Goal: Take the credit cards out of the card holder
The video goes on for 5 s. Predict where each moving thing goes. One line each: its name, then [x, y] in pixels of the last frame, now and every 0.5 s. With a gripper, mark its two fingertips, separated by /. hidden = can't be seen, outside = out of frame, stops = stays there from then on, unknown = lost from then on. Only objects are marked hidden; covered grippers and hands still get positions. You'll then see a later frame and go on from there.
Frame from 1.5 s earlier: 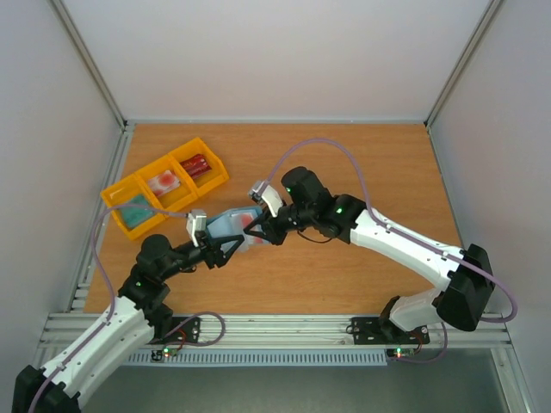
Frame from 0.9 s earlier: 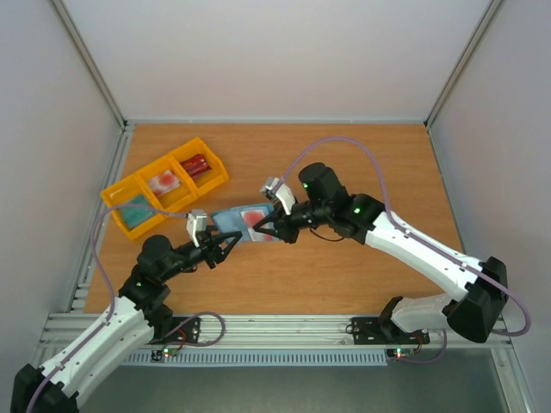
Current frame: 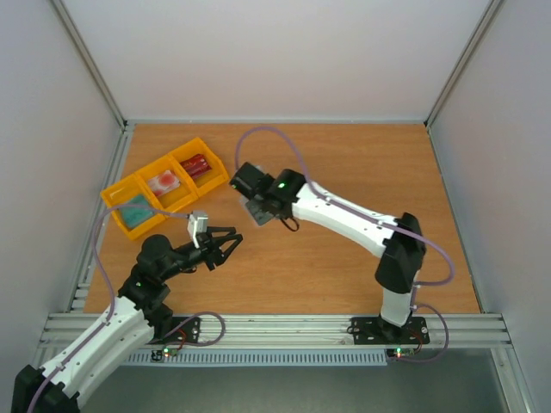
blue card holder: [258, 209] [250, 216] [242, 224] [235, 228] [235, 217] [242, 214] [244, 212] [244, 211] [249, 218] [255, 225] [257, 226]
white card with red circles: hidden hidden hidden [245, 229] [248, 220] [255, 218] [256, 217] [256, 215] [260, 221] [262, 227] [261, 230]
robot's left gripper: [235, 229]/[241, 236] [232, 226]/[238, 231] [238, 233]/[243, 241] [235, 234]/[239, 242] [236, 224]/[237, 231] [242, 218]/[240, 235] [245, 214]/[245, 226] [246, 214]/[247, 214] [250, 224]/[250, 224] [250, 228]/[250, 228] [250, 233]/[250, 233]
robot's right gripper: [267, 204]/[269, 201] [242, 224]/[244, 221] [247, 227]/[248, 224] [243, 233]/[243, 230] [243, 224]/[243, 220] [251, 223]/[250, 219] [252, 220]/[251, 215] [250, 218]/[250, 214] [257, 232]/[255, 222] [270, 233]/[269, 225] [273, 233]/[272, 229]

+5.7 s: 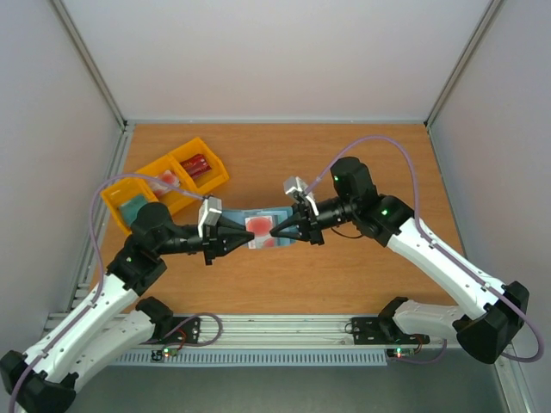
blue card holder: [257, 227] [263, 224] [273, 217] [284, 208] [288, 206] [287, 207] [286, 209] stops
white card with red circles: [261, 231] [265, 228] [256, 219] [232, 200] [187, 184] [163, 168] [162, 177] stops
robot's left gripper: [252, 231]/[253, 234] [255, 226]/[256, 233] [254, 228]/[254, 228] [231, 210]/[231, 210] [180, 183]/[180, 184] [155, 166]/[155, 166] [159, 177]/[159, 177] [160, 179]/[160, 179] [156, 180]/[159, 183] [149, 169]/[160, 181] [167, 148]/[179, 160]
robot's right gripper: [272, 232]/[271, 228] [276, 229]/[275, 226] [283, 225]/[283, 221] [298, 210]/[299, 207] [300, 210]/[301, 207] [299, 211]/[300, 208] stops

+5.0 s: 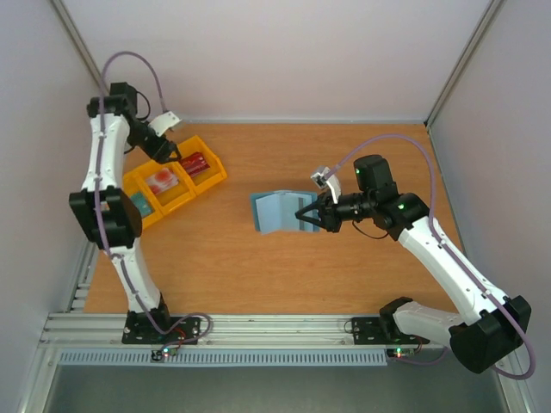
blue card holder: [284, 212] [274, 212] [259, 217] [256, 216] [256, 216] [257, 215] [258, 215] [257, 213] [261, 214] [264, 214] [267, 217]
robot's left gripper: [168, 147]/[180, 159] [225, 208]/[236, 236] [246, 205]/[252, 223] [250, 214]/[250, 214] [250, 211]/[251, 212] [251, 213]/[251, 213] [251, 214]/[251, 214] [251, 213]/[252, 214] [256, 214]/[260, 222] [262, 213]/[266, 224] [263, 216]/[264, 217]
robot's right gripper: [297, 215]/[298, 212] [286, 218]/[287, 215] [272, 222]/[273, 219] [281, 226]/[282, 214] [279, 226]/[281, 207] [276, 234]/[279, 199] [279, 218]/[280, 211] [276, 211]/[277, 208] [266, 208]/[267, 206] [267, 208]/[267, 206] [278, 212]/[279, 205]

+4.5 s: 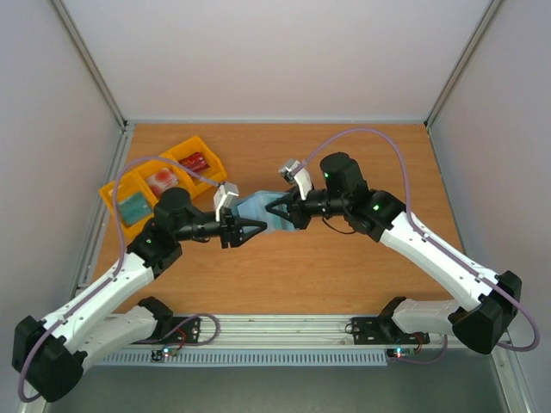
blue card holder: [263, 213] [266, 217] [269, 219] [325, 195] [297, 204] [270, 207] [262, 204] [257, 209] [257, 215] [257, 210] [257, 205]
robot's left gripper: [261, 212]/[266, 225] [264, 216]/[264, 217] [263, 219]/[263, 220] [250, 202]/[260, 215] [268, 223]/[271, 237] [266, 218]/[271, 231] [266, 209]/[272, 216] [251, 208]/[257, 213] [256, 216]/[258, 225] [253, 214]/[255, 229] [255, 224]/[253, 241]
robot's right gripper: [266, 208]/[267, 206] [276, 212]/[277, 206] [284, 216]/[284, 212] [333, 187]/[335, 186] [302, 200]/[304, 198] [275, 203]/[277, 202] [265, 201]/[267, 199] [268, 208]/[269, 206] [270, 215]/[270, 212] [271, 211]/[271, 208] [273, 206]/[272, 203]

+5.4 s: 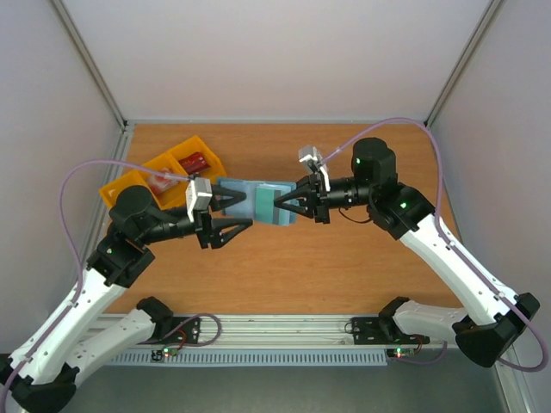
blue card holder: [257, 201] [260, 217] [257, 217] [256, 212] [257, 210] [259, 208] [259, 207] [261, 206] [286, 196] [266, 210] [263, 218]
teal VIP card: hidden hidden hidden hidden hidden [267, 215] [269, 212] [275, 206] hidden [270, 213] [273, 220]
robot's left gripper: [244, 195]/[251, 220] [237, 195]/[250, 225] [249, 223]/[249, 224] [248, 217]/[249, 218] [248, 217]/[249, 218] [251, 216]/[251, 217] [249, 211]/[249, 212] [244, 203]/[251, 217] [248, 210]/[253, 221] [262, 223]/[265, 233] [259, 224]/[261, 234]
robot's right gripper: [275, 203]/[275, 200] [280, 218]/[279, 215] [281, 218]/[279, 207] [290, 218]/[289, 203] [290, 211]/[290, 204] [282, 221]/[281, 205] [284, 224]/[282, 204] [279, 204]/[279, 202] [302, 194]/[304, 192] [273, 209]/[274, 207] [277, 221]/[277, 219]

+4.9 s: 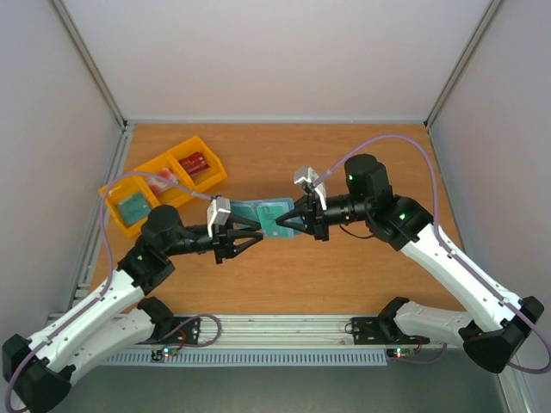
blue card holder: [263, 219] [263, 217] [263, 216] [265, 216] [271, 214] [289, 198] [295, 193] [293, 195] [290, 196] stops
teal VIP card: [273, 220] [272, 220] [273, 220] [273, 220] [269, 217] [236, 208] [165, 194] [127, 195] [128, 203] [131, 207] [132, 209]
robot's left gripper: [259, 225]/[261, 234] [263, 223]/[263, 224] [262, 223]/[263, 225] [263, 223]/[263, 223] [259, 220]/[259, 220] [234, 213]/[234, 213] [141, 189]/[141, 190] [123, 193]/[123, 193] [121, 200]/[121, 200] [124, 200]/[124, 200] [124, 203]/[124, 203]
robot's right gripper: [277, 221]/[277, 219] [270, 219]/[270, 217] [278, 219]/[277, 217] [283, 220]/[282, 212] [291, 218]/[291, 215] [312, 194]/[313, 192] [311, 196]/[312, 194] [309, 198]/[310, 195] [307, 199]/[308, 197] stops

